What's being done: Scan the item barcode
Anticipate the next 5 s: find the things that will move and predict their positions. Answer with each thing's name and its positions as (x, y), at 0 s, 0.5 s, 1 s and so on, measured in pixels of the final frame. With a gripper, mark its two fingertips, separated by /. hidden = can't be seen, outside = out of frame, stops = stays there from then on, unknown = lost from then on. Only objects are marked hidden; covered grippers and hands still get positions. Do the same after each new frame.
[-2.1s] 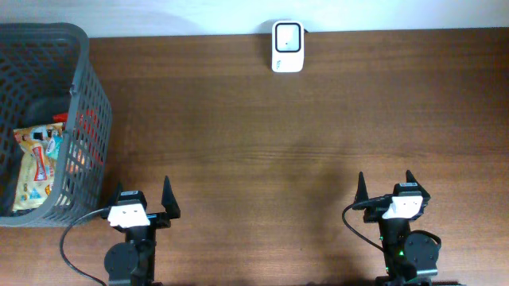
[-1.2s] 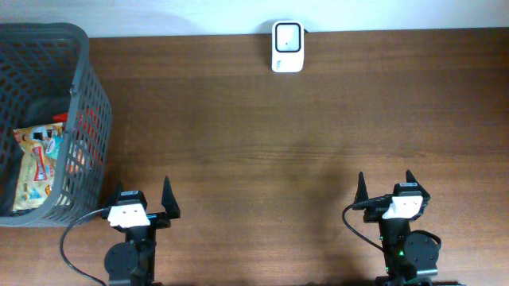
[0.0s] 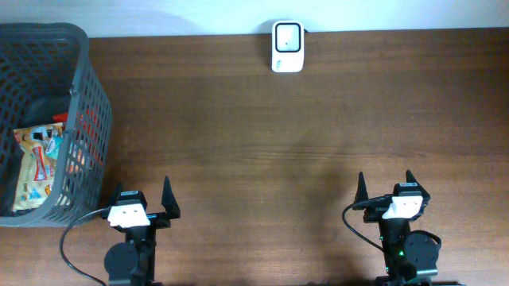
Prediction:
robot's left gripper: (121, 185)/(163, 178) (121, 185)/(163, 178) (121, 185)/(163, 178) (149, 171)/(190, 182) (144, 167)/(193, 191) (127, 138)/(178, 155) (135, 116)/(184, 138) (111, 122)/(162, 127) (61, 127)/(120, 116) (76, 116)/(131, 106) (30, 133)/(85, 110)

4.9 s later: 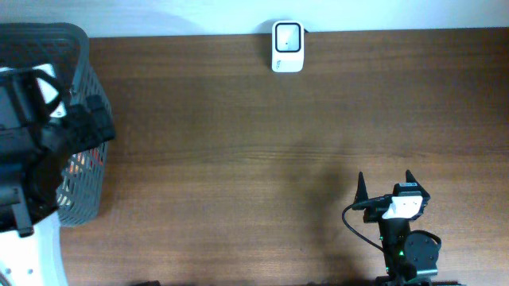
teal tissue pack: hidden (54, 147) (54, 147) (54, 147) (54, 147) (54, 147) (54, 147) (54, 147) (53, 145) (53, 144) (93, 142)
orange tissue pack: (75, 159) (75, 159) (75, 159) (75, 159) (75, 159) (75, 159) (75, 159) (75, 161) (75, 166) (75, 170) (76, 173)
robot's left gripper: (41, 129)/(97, 110) (19, 114)/(74, 90) (3, 112)/(54, 85) outside/(46, 85) outside/(34, 95) outside/(27, 112) (26, 149)/(46, 135) (49, 159)/(69, 145) (50, 168)/(78, 147) (69, 164)/(72, 163) (30, 107)/(33, 104)

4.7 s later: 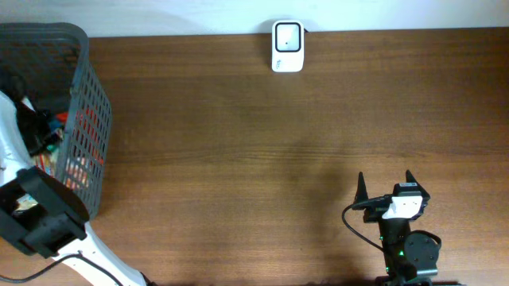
teal tissue pack: (52, 144) (119, 141) (186, 139) (253, 136) (240, 156) (235, 156) stops
yellow snack bag: (37, 166) (37, 166) (37, 166) (37, 166) (37, 166) (37, 166) (37, 166) (37, 166) (37, 166) (33, 151) (26, 127)
orange tissue pack: (76, 172) (76, 174) (76, 175) (76, 176) (76, 176) (76, 176) (76, 177) (76, 178) (76, 179) (78, 182) (80, 185)
robot's left gripper: (58, 155)/(62, 152) (28, 75)/(32, 72) (192, 71)/(196, 71) (251, 133)/(261, 135) (230, 105)/(259, 109) (67, 47)/(117, 33) outside/(35, 86) (23, 148)/(51, 127) (39, 174)/(66, 157) (58, 176)/(59, 175) (37, 135)/(37, 135)

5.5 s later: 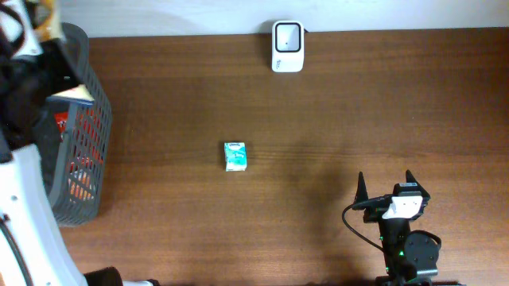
yellow snack bag: (60, 53) (195, 75) (275, 122) (293, 141) stops
red snack bag: (78, 133) (78, 133) (78, 133) (78, 133) (78, 133) (78, 133) (78, 133) (78, 133) (77, 133) (65, 122) (41, 71)
robot's left gripper: (59, 60)/(59, 60) (212, 81)/(212, 81) (276, 130)/(281, 131) (235, 107)/(273, 121) (71, 48)/(134, 43) outside/(28, 86) (22, 152)/(55, 130) (37, 168)/(63, 148) (65, 163)/(90, 147) (75, 145)/(75, 145) (15, 80)/(15, 80)

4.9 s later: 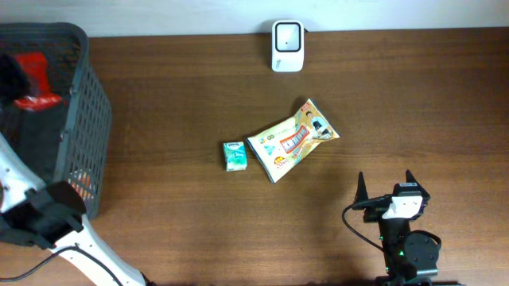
red snack bag: (33, 81) (72, 29) (180, 87) (266, 134) stops
robot's left gripper: (29, 92)/(29, 92) (81, 32)/(81, 32) (243, 93)/(243, 93) (249, 129)/(273, 135) (172, 66)/(220, 75) outside/(31, 70) (16, 166)/(48, 130) (48, 172)/(70, 150) (47, 182)/(67, 160) (63, 194)/(82, 173) (77, 192)/(83, 186)

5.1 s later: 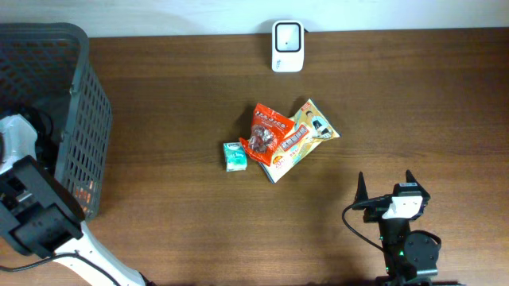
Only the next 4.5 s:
orange tissue pack: (81, 195) (83, 195) (84, 195) (61, 167) (50, 117) (148, 109) (217, 126) (226, 119) (229, 111) (229, 111)
robot's left gripper: (75, 197)/(90, 180) (75, 209)/(101, 179) (87, 194)/(90, 190) (74, 174)/(74, 174) (18, 102)/(18, 102) (153, 77)/(153, 77) (224, 118)/(224, 118) (202, 114)/(237, 113) (142, 63)/(192, 54) (76, 105)/(131, 88)

